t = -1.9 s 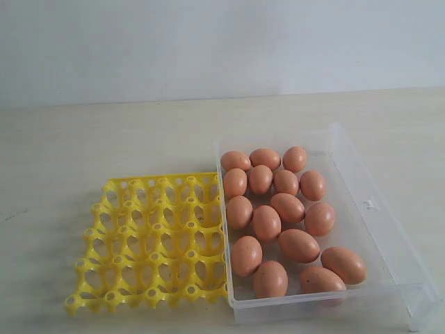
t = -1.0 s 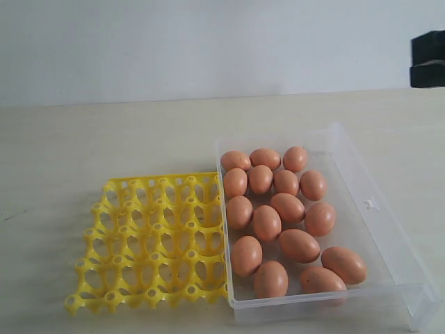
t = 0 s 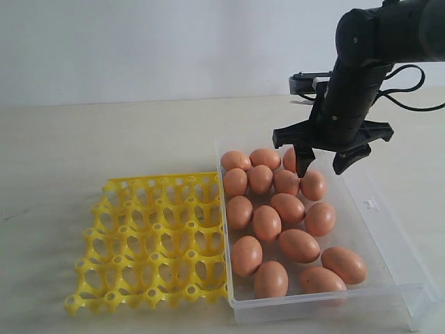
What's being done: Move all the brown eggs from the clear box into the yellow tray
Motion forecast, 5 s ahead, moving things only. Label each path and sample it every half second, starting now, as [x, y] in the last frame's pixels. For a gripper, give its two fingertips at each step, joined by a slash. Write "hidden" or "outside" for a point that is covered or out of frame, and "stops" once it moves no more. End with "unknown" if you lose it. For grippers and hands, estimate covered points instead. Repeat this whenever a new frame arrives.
brown egg: [313, 185] [314, 186] [318, 184] [284, 122] [221, 134] [158, 147] [108, 160] [109, 179] [110, 191] stops
robot's right gripper: [297, 172]/[334, 170] [300, 180]/[335, 177] [300, 189]/[328, 187] [262, 124]/[288, 121] [141, 129]/[166, 113] [100, 131]/[131, 121] [90, 172]/[119, 162] [94, 191]/[121, 180] [113, 163]/[136, 152] [324, 148]/[325, 148] [304, 201]/[349, 208]

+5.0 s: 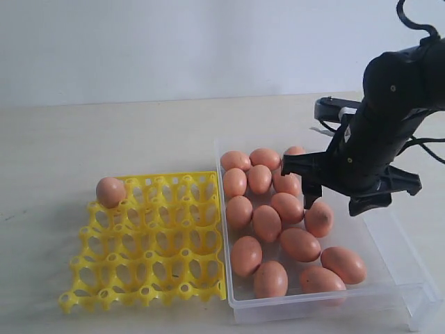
brown egg: [319, 219] [316, 219] [314, 199] [251, 185] [187, 171] [137, 163] [141, 177] [142, 185] [143, 190] stops
brown egg: [287, 207] [278, 201] [279, 202] [280, 202] [281, 202] [282, 202] [282, 202] [282, 202] [282, 202] [282, 204] [287, 205]
brown egg: [300, 246] [300, 246] [302, 243] [298, 247] [295, 252] [292, 255] [292, 253] [292, 253] [292, 253] [292, 253] [296, 255]
robot's right gripper: [304, 201]/[349, 208] [298, 210]/[338, 221] [296, 196]/[327, 201] [176, 115]/[205, 110] [121, 148]/[146, 145] [122, 164]/[146, 162] [124, 172]/[154, 170] [314, 79]/[314, 79] [284, 205]/[305, 191] [264, 203]/[285, 189] [264, 217]/[287, 199]

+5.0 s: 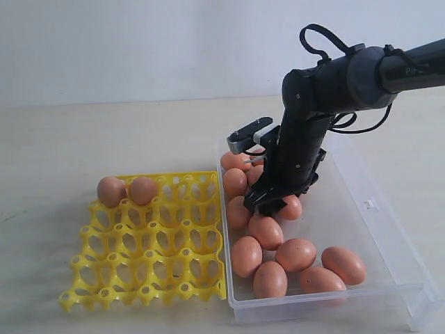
brown egg: [287, 205] hidden hidden [156, 135] [169, 165] [170, 169] [171, 177] [173, 185] [174, 189] stops
brown egg: [296, 255] [293, 252] [291, 248] [291, 245] [290, 245] [290, 245] [290, 245] [290, 245] [290, 246] [287, 243] [280, 217]
brown egg: [266, 232] [264, 230] [263, 229] [263, 229] [263, 229] [263, 229] [263, 229] [263, 229] [262, 228] [263, 218] [265, 207]
robot's right gripper: [264, 217]/[287, 199] [266, 211]/[285, 195] [191, 119]/[217, 105] [137, 142]/[164, 138] [150, 170]/[175, 166] [152, 174]/[176, 170] [154, 167]/[181, 162] [289, 166]/[291, 165] [268, 239]/[308, 244] [264, 238]/[301, 244] [266, 232]/[299, 233]

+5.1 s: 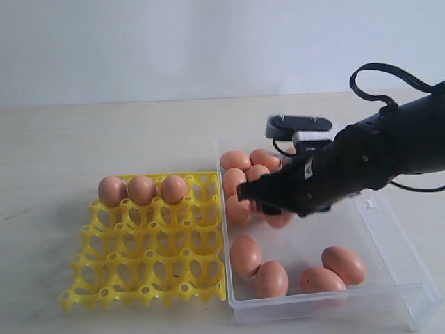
brown egg: [278, 210] hidden hidden hidden hidden [204, 186] [204, 186] [204, 186] [204, 186] [204, 186] hidden
brown egg: [266, 205] [266, 205] [267, 205] [266, 207] [267, 207] [267, 209] [267, 209] [272, 201] [249, 190] [118, 161] [111, 173]
brown egg: hidden hidden hidden hidden [283, 188] [284, 186] [284, 186] [286, 182] [288, 179] hidden hidden
robot's right gripper: [258, 209]/[290, 208] [191, 143]/[218, 136] [182, 157]/[207, 150] [182, 167]/[207, 158] [183, 168]/[210, 159] [193, 162]/[218, 153] [262, 202]/[293, 191] [252, 210]/[283, 198] [238, 166]/[265, 156] [98, 162]/[129, 152] [75, 187]/[104, 180]

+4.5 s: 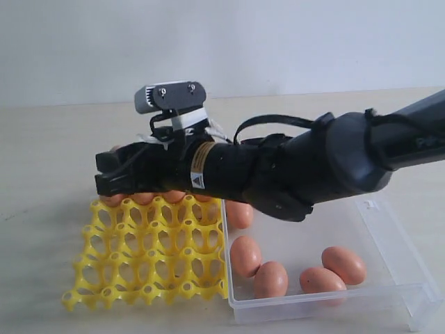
brown egg: [118, 161] [111, 173] [105, 185] [100, 195] [103, 201] [106, 207] [108, 212] stops
robot's right gripper: [98, 162]/[129, 152] [75, 187]/[104, 180] [75, 193]/[102, 187] [74, 184]/[102, 179] [78, 181]/[107, 177] [79, 176]/[103, 173] [256, 120]/[256, 120] [274, 171]/[302, 165] [270, 176]/[301, 178] [272, 176]/[299, 176] [163, 128]/[190, 123]

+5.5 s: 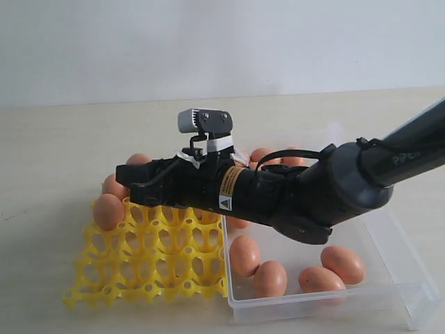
brown egg: [139, 170] [130, 174] [131, 185] [136, 196] [143, 211] stops
robot's right gripper: [118, 172]/[143, 167] [111, 176]/[135, 172] [111, 185]/[135, 183] [112, 182]/[138, 182] [120, 158]/[133, 156] [304, 166]/[305, 166] [320, 261]/[346, 235] [315, 262]/[339, 235] [323, 269]/[347, 246] [197, 149]/[226, 138] [151, 175]/[178, 170]

